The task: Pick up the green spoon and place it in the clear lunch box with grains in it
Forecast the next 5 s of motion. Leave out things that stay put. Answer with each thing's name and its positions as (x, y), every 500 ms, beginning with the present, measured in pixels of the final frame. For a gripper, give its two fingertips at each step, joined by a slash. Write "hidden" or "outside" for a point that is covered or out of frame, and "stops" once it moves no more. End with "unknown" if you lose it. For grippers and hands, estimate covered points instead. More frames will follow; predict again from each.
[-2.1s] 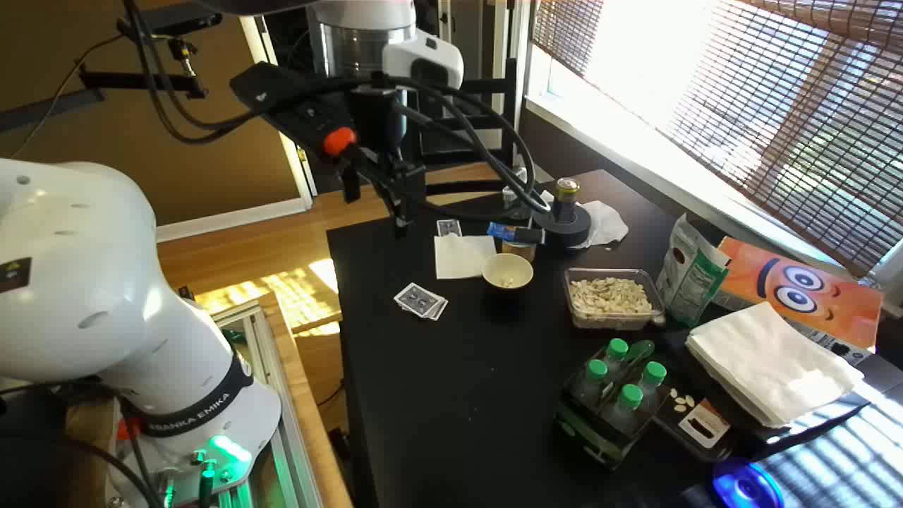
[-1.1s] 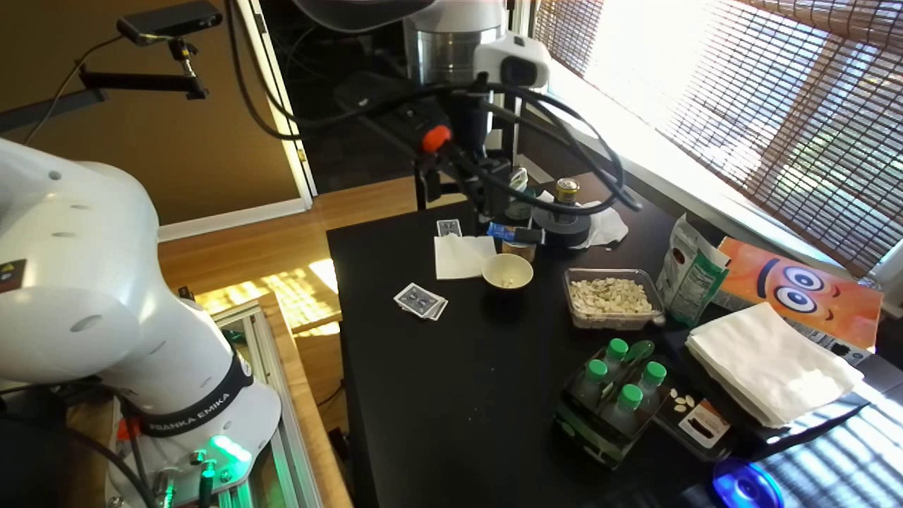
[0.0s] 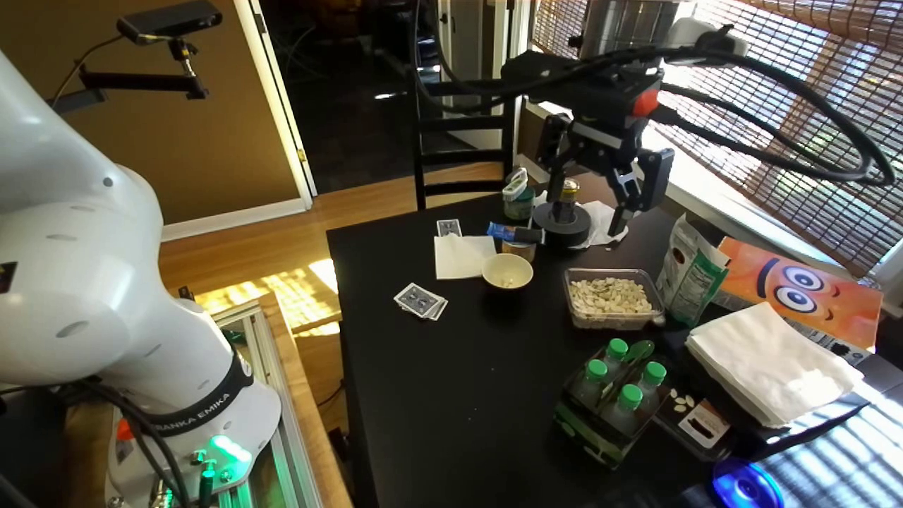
gripper: (616, 233)/(559, 203) (648, 287)/(593, 254) (646, 322)/(594, 293) (651, 325)/(599, 296) (653, 355)/(605, 327) (646, 370)/(604, 343) (631, 375)/(605, 356) (627, 370)/(613, 359) (635, 376)/(603, 350) (633, 363)/(599, 337) (636, 377)/(605, 353)

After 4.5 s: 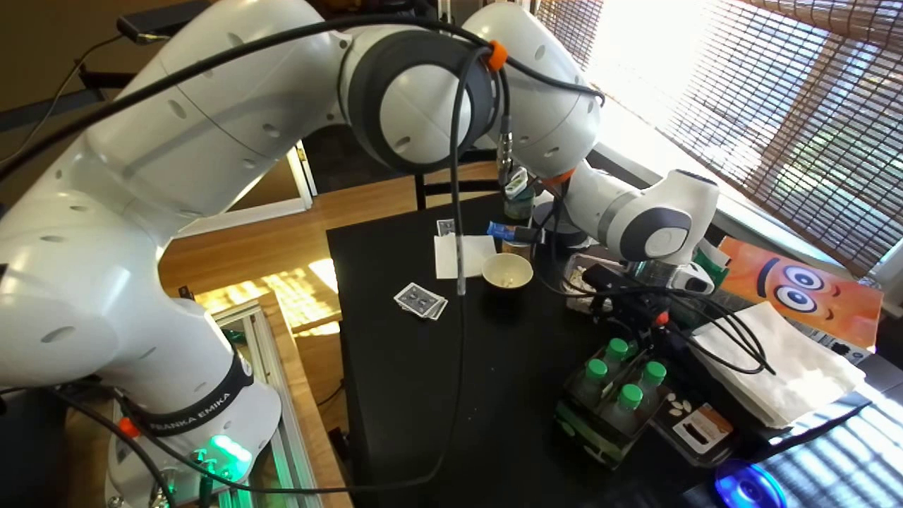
green spoon: (629, 361) (629, 361) (629, 361) (629, 361) (629, 361) (629, 361) (629, 361) (629, 362) (629, 354) (628, 335) (624, 315)
gripper: (634, 363)/(599, 337) (635, 376)/(605, 352) (636, 379)/(608, 357) (634, 374)/(608, 354) (639, 363)/(609, 343) (635, 366)/(610, 348) (633, 367)/(620, 357) (630, 366)/(627, 363) (633, 353)/(629, 351) (639, 337)/(636, 334) (632, 320)/(628, 318)

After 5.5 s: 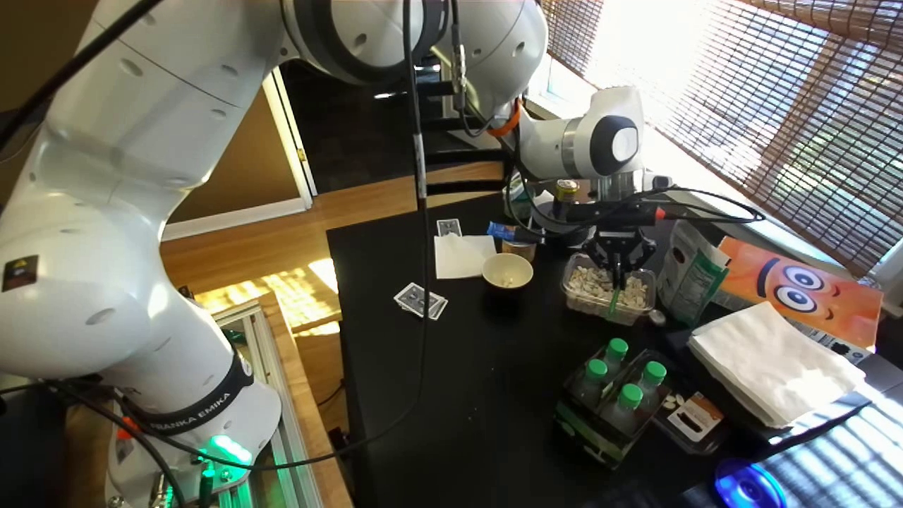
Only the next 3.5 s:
gripper: (623, 288)/(619, 287) (621, 281)/(617, 281) (624, 281)/(620, 281) (625, 279)/(621, 279) (630, 281)/(626, 281) (629, 278)/(621, 279) (625, 268)/(596, 270) (644, 250)/(599, 248)

